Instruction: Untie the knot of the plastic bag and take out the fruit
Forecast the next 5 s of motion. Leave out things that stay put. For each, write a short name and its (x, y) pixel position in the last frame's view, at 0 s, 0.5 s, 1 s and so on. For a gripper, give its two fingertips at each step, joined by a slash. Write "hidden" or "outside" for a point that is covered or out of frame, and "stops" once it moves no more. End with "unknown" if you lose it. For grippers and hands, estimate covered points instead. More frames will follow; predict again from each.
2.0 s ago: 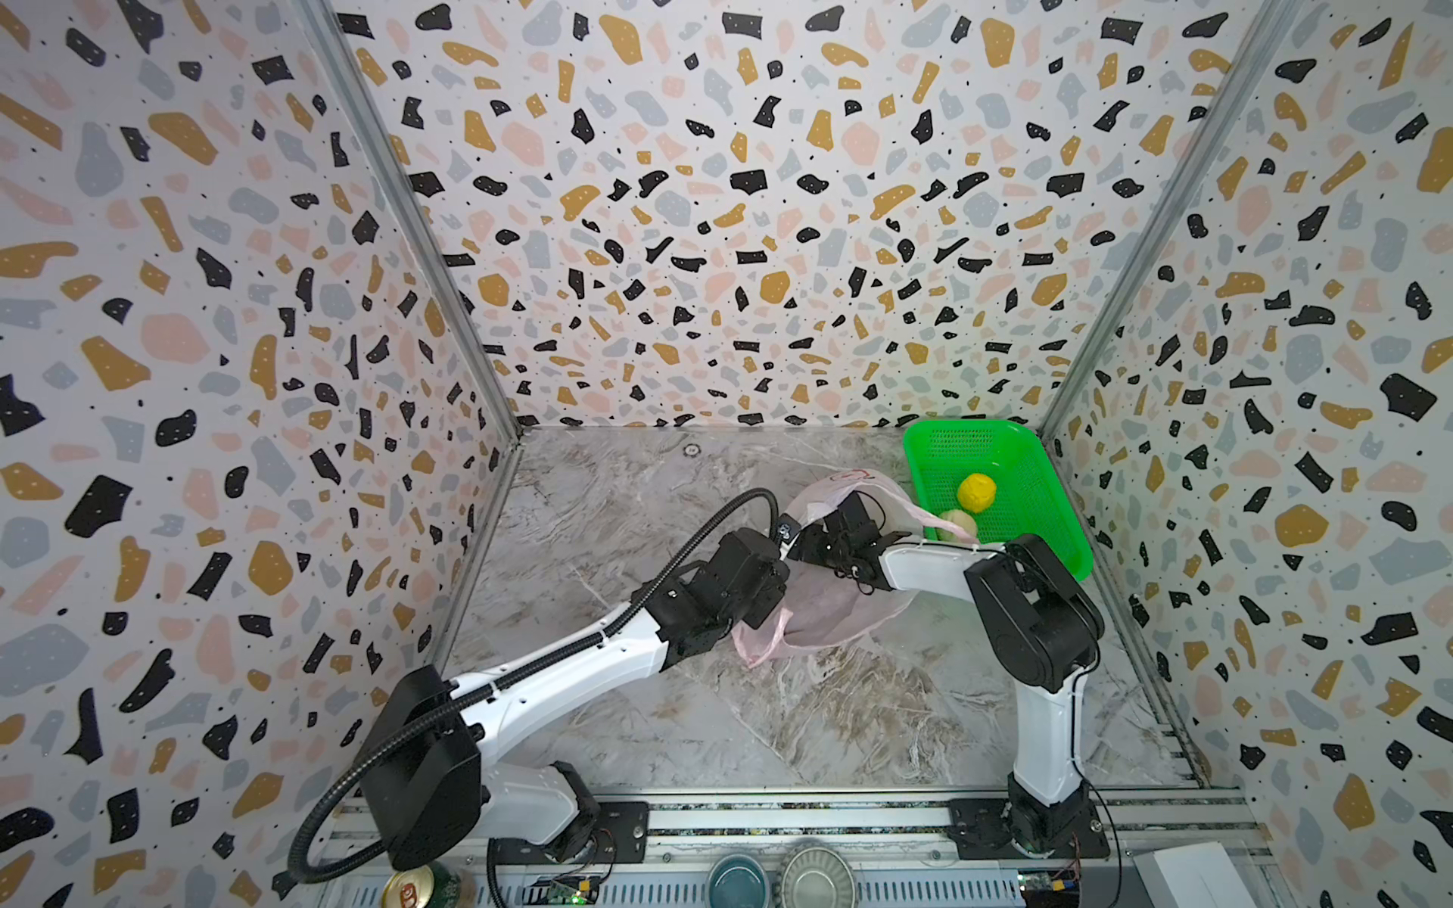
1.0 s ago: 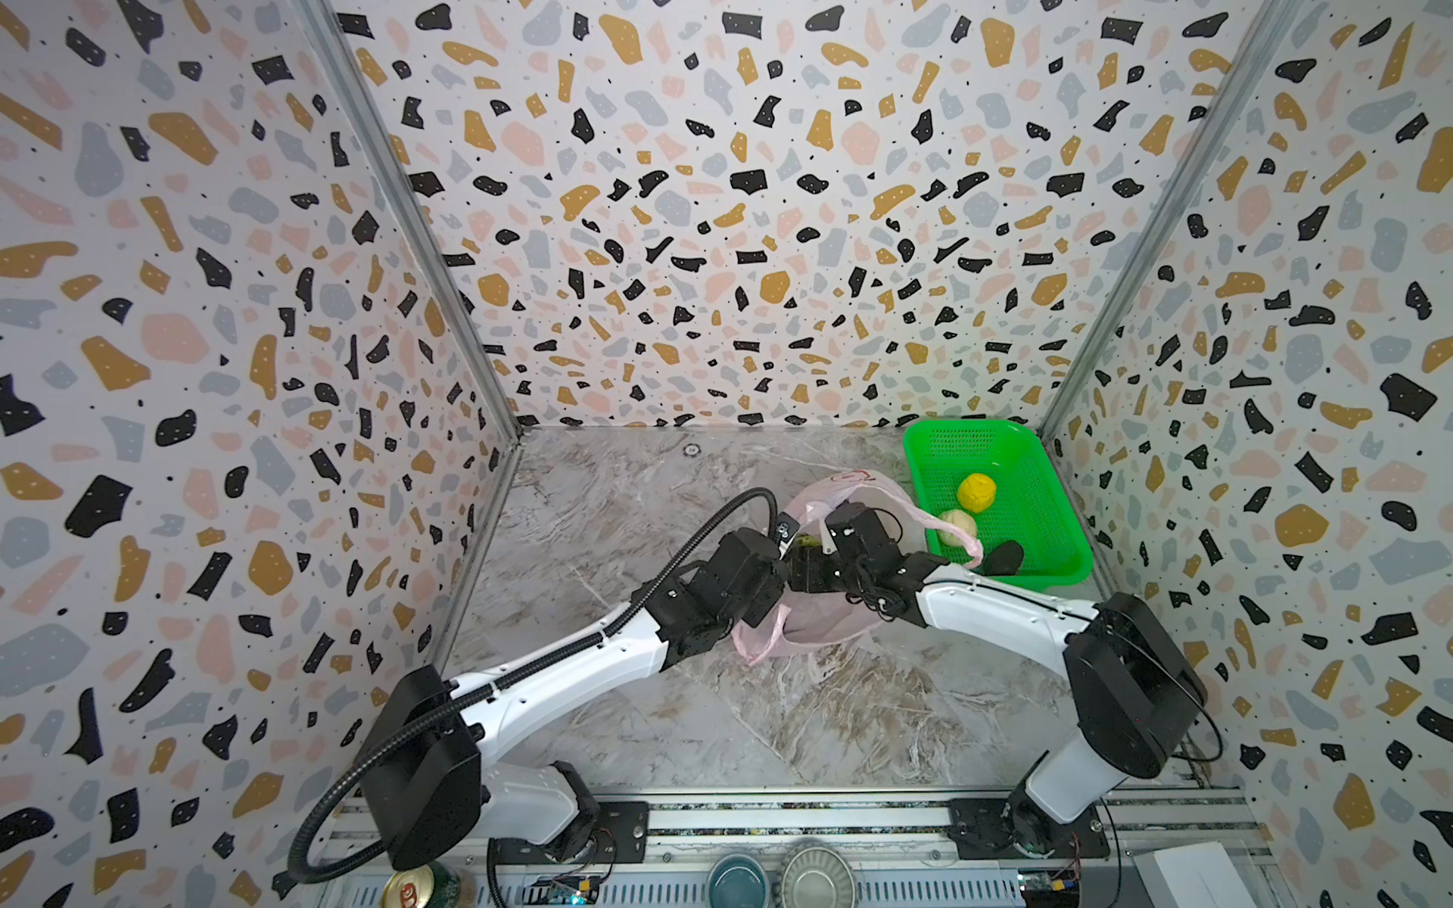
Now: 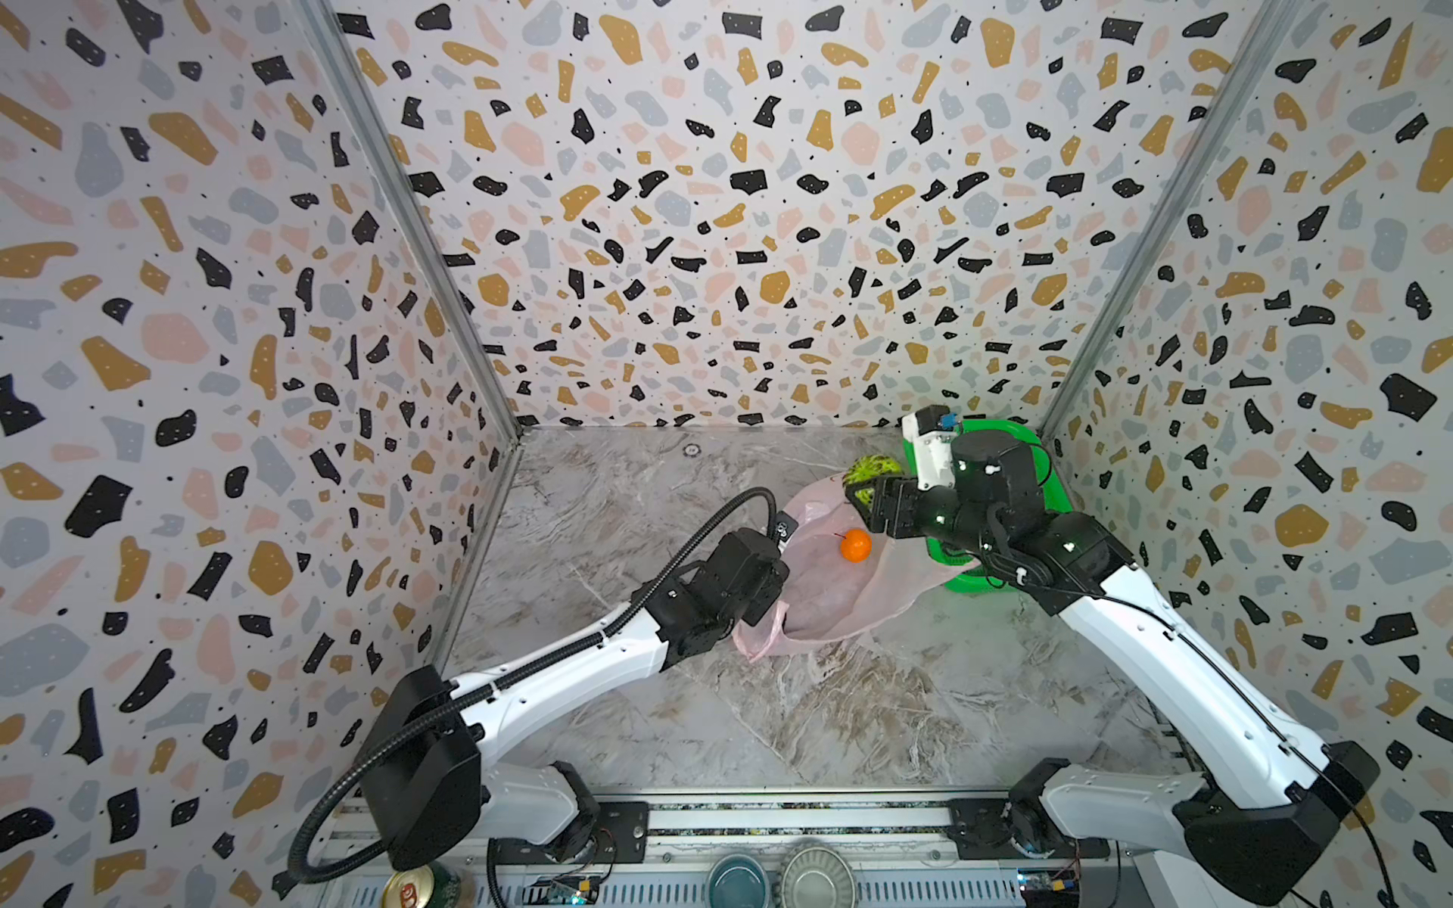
bumpy light green fruit: (872, 481) (963, 459) (1003, 504) hidden hidden hidden hidden (1015, 515) stops
right gripper: (851, 499)/(874, 479) (942, 474)/(965, 456) (983, 512)/(1002, 493) (980, 526)/(1003, 505) (977, 522)/(1000, 496) (949, 512)/(958, 481) (904, 499)/(890, 461) (837, 600)/(824, 559) (816, 608)/(807, 570) (806, 590)/(804, 554) (806, 561)/(813, 527)

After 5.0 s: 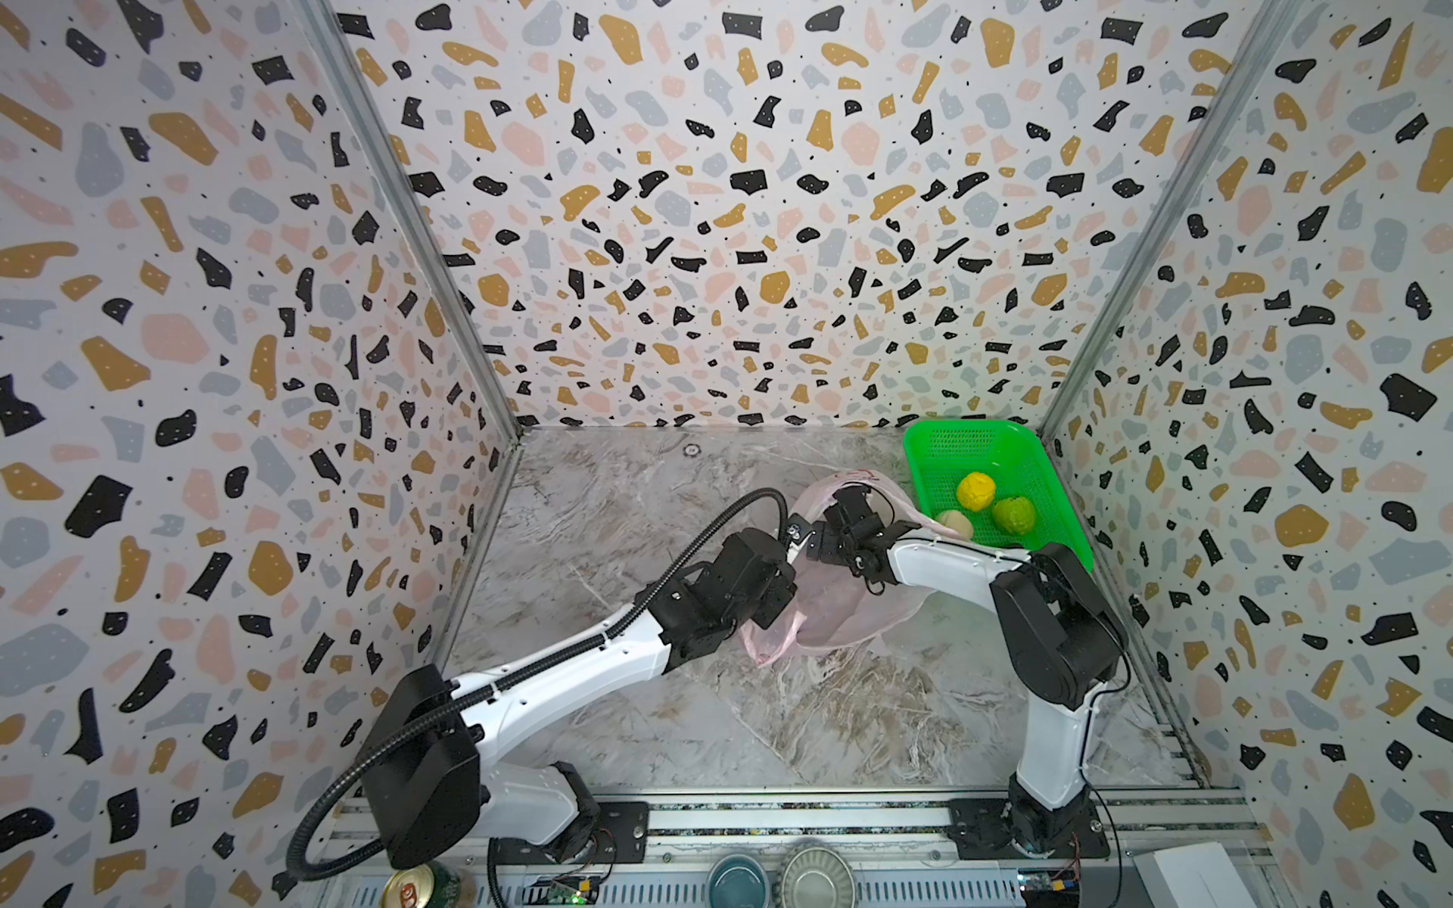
small orange: hidden hidden hidden (813, 554) (829, 561) (890, 494) hidden hidden (990, 536) stops
right gripper: (806, 561)/(813, 527) (815, 555)/(826, 527) (817, 554)/(829, 528) (801, 570)/(811, 543) (813, 578)/(824, 553) (872, 512)/(890, 489) (933, 508)/(954, 486) (971, 526)/(991, 506) (972, 539)/(983, 510) (970, 501)/(984, 471) (943, 488)/(931, 454)

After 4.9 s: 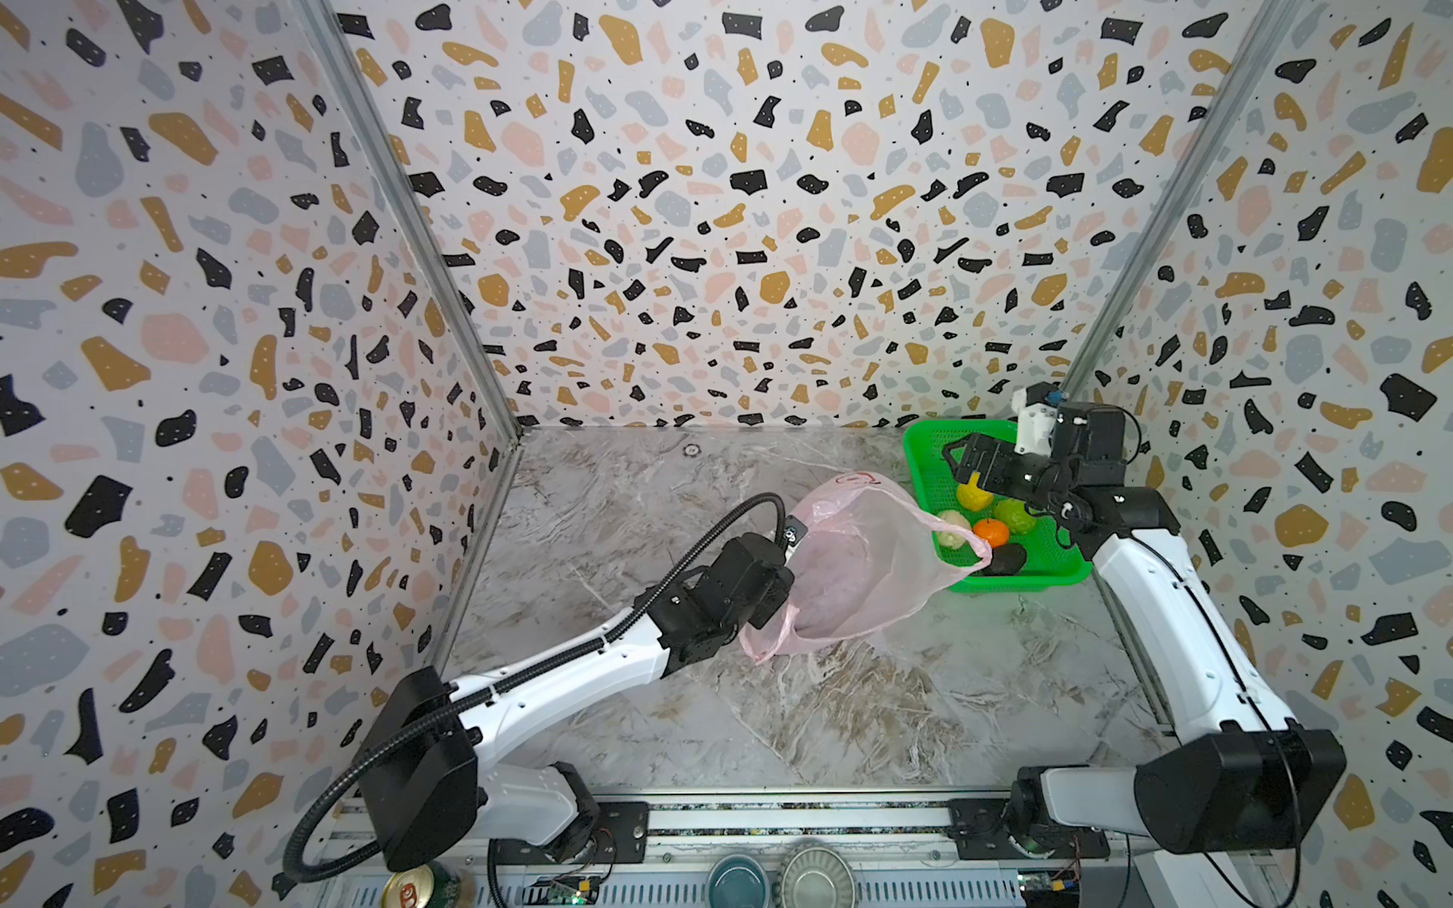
pink plastic bag: (856, 563) (854, 565) (849, 567) (843, 569) (837, 570) stops
round dark purple fruit: hidden hidden hidden hidden hidden hidden hidden hidden hidden (794, 596) (820, 578)
left gripper: (785, 597)/(792, 604) (783, 599)/(790, 606) (781, 599)/(788, 606) (774, 605)/(781, 611) (769, 609)/(776, 616) stops
right gripper: (956, 479)/(947, 445) (858, 549)/(829, 511) (829, 629)/(804, 592) (810, 638)/(793, 600) (794, 643)/(783, 604) (776, 618)/(777, 580) (770, 613)/(774, 577) (770, 621)/(774, 588) (776, 618)/(779, 587) (784, 616)/(788, 585) (807, 596)/(819, 569)

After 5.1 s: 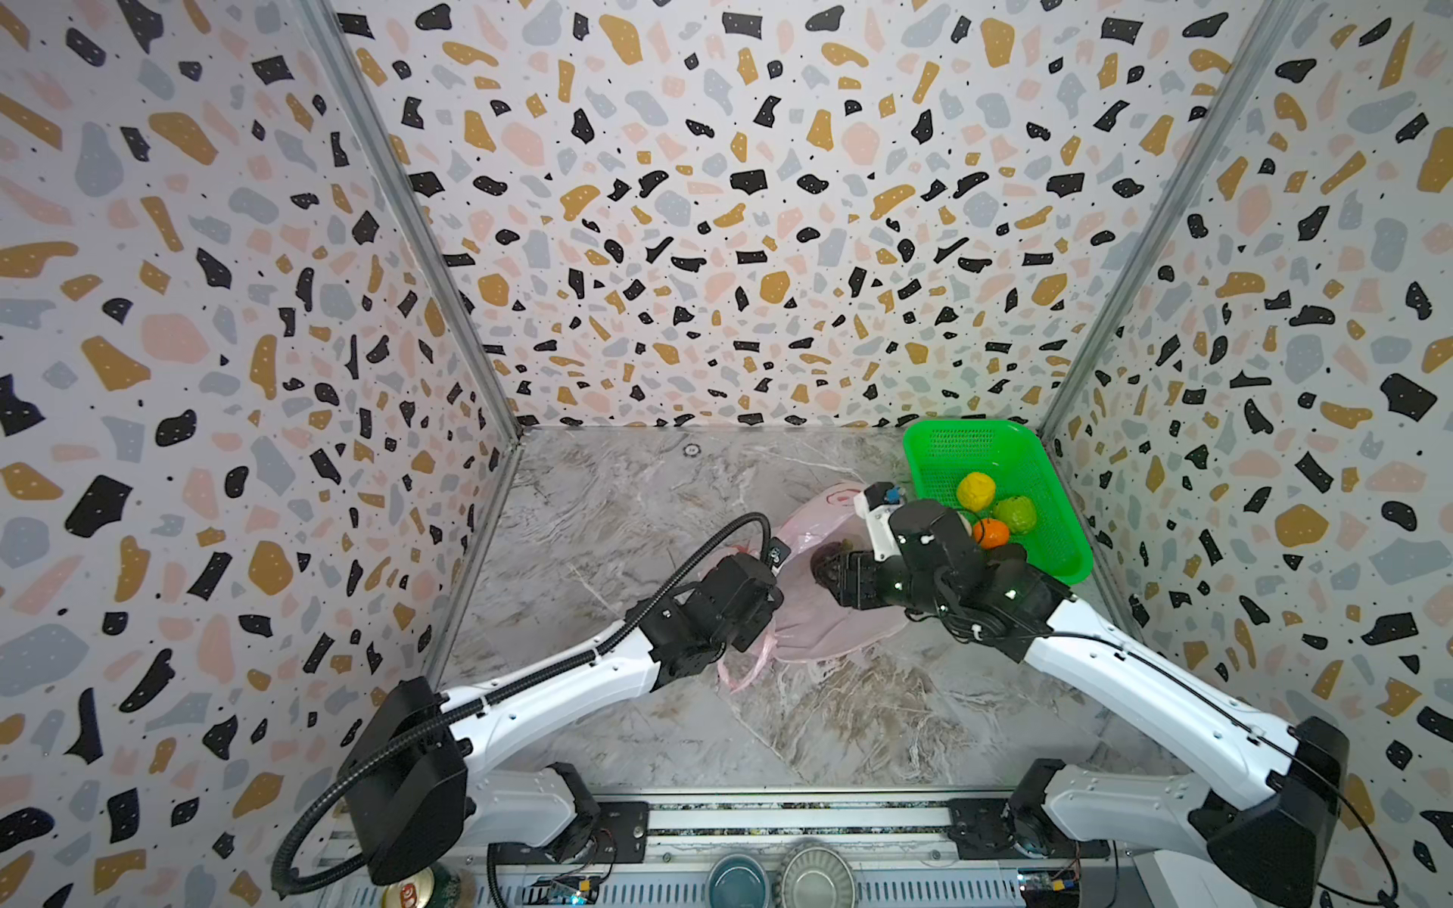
round dark purple fruit: (831, 565) (940, 472) (967, 493) (948, 489) (939, 483) stops
right gripper: (817, 583)/(831, 558) (924, 488)/(944, 465) (953, 504)/(972, 481) (938, 500)/(953, 474) (934, 496)/(949, 461) (904, 524)/(905, 486) (869, 559)/(850, 520) (832, 612)/(799, 572) (819, 664)/(798, 627) (802, 654)/(788, 616) (786, 616)/(783, 577)

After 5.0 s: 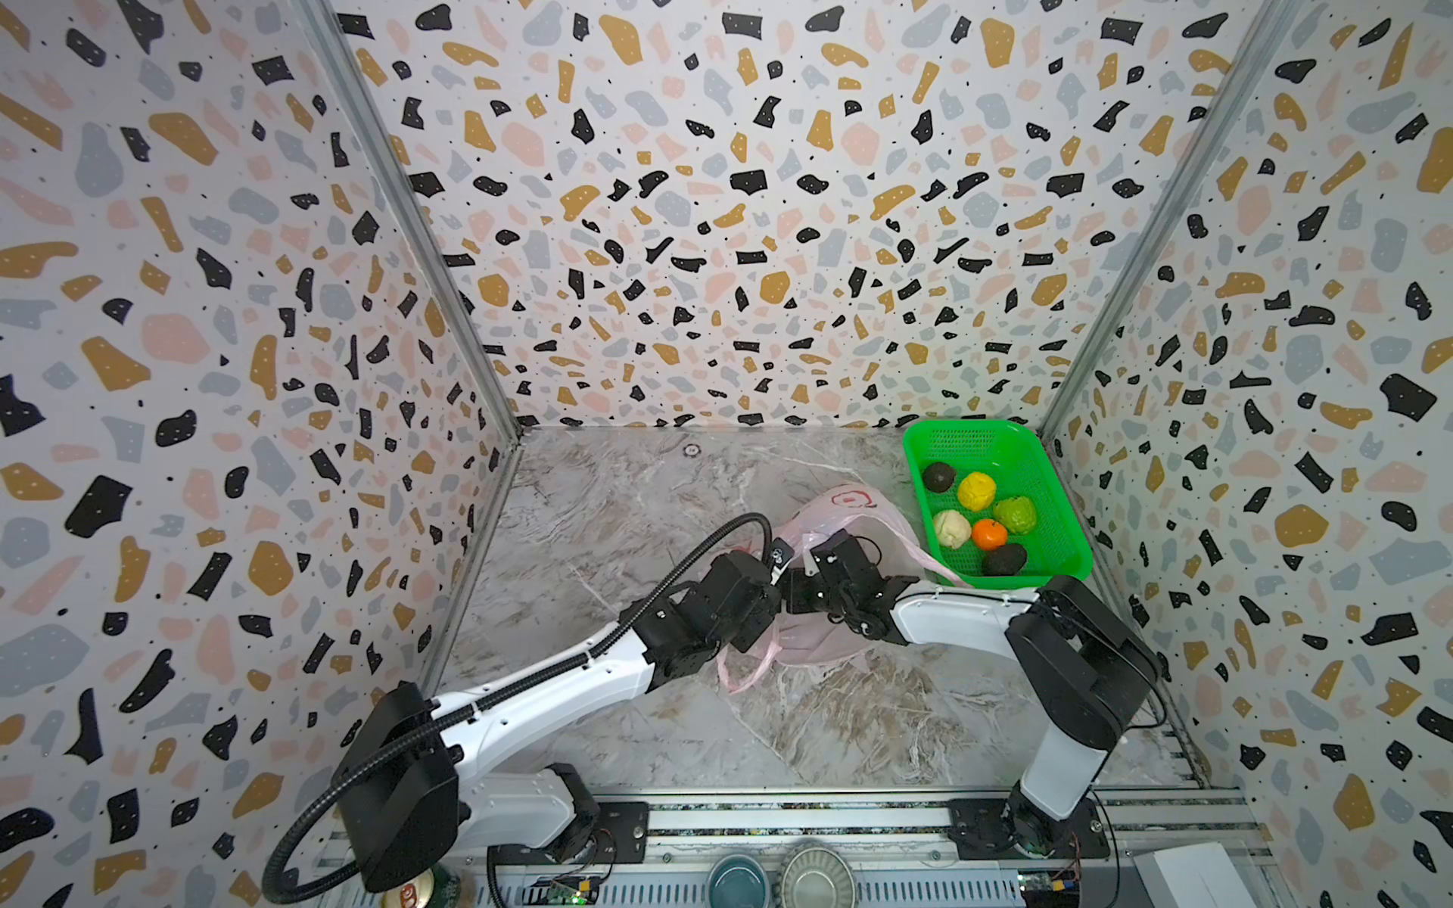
dark green avocado: hidden hidden hidden hidden hidden hidden hidden (799, 570) (801, 586) (830, 553) (869, 530)
right gripper: (785, 613)/(783, 574) (774, 600)/(783, 567) (780, 592)/(794, 564) (803, 598)/(809, 567) (788, 589)/(800, 560) (788, 577)/(801, 550) (788, 582)/(799, 556) (788, 589)/(797, 560) (786, 604)/(805, 580) (812, 573)/(833, 552) (850, 548)/(872, 527)

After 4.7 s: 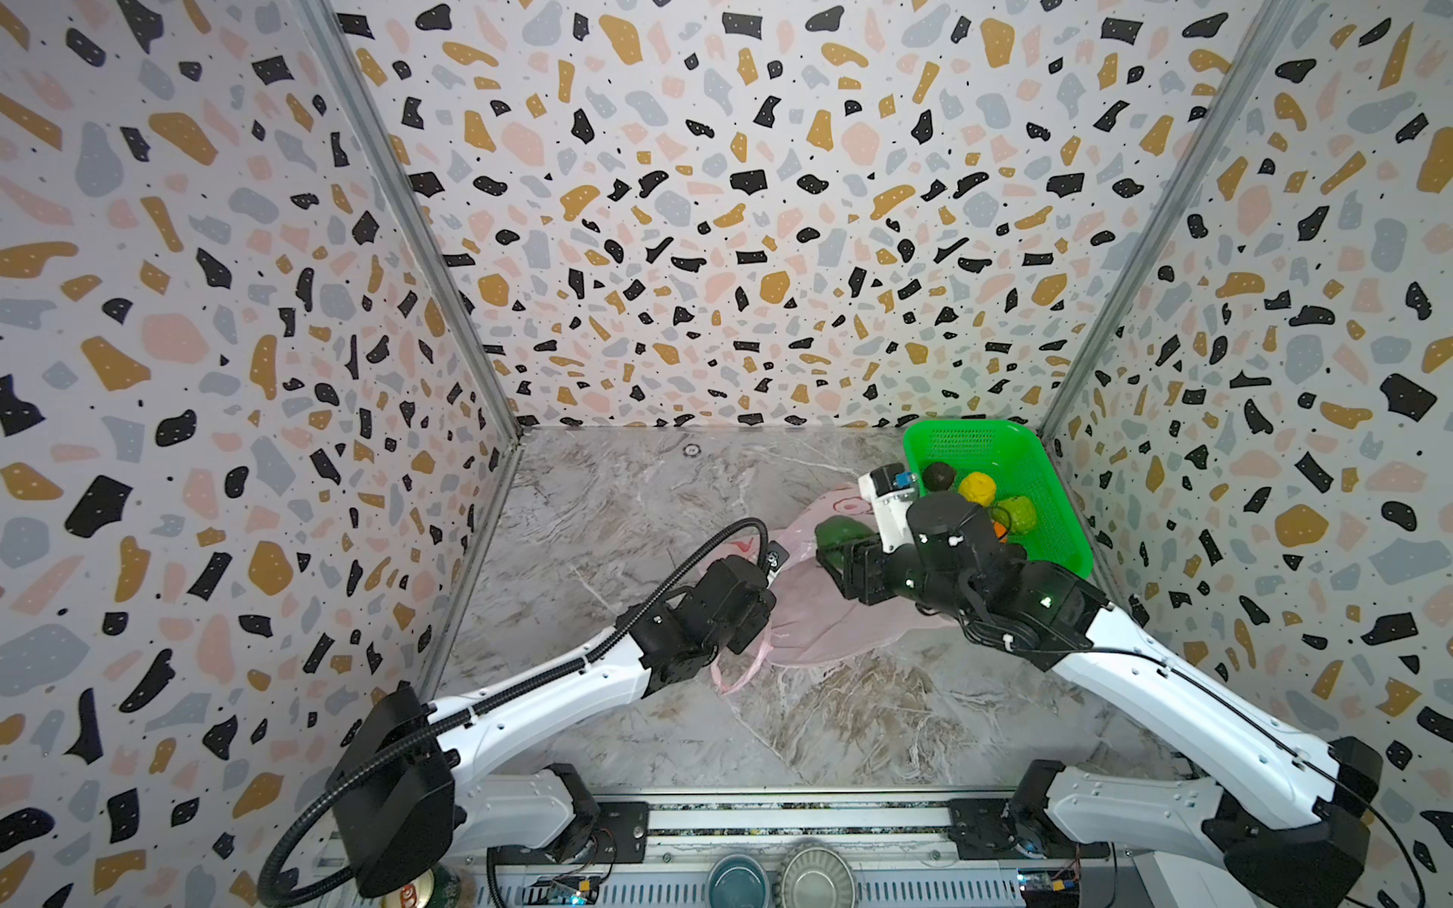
dark green avocado: (842, 540) (887, 523) (931, 505) (952, 492) (942, 489) (940, 490) hidden hidden hidden (940, 490) (940, 490)
right gripper: (822, 561)/(845, 540) (869, 540)/(890, 518) (916, 519)/(935, 495) (943, 505)/(960, 478) (940, 501)/(953, 468) (940, 495)/(944, 459) (876, 572)/(842, 533) (847, 600)/(820, 562) (818, 627)/(799, 590) (791, 644)/(782, 608) (780, 628)/(786, 594)

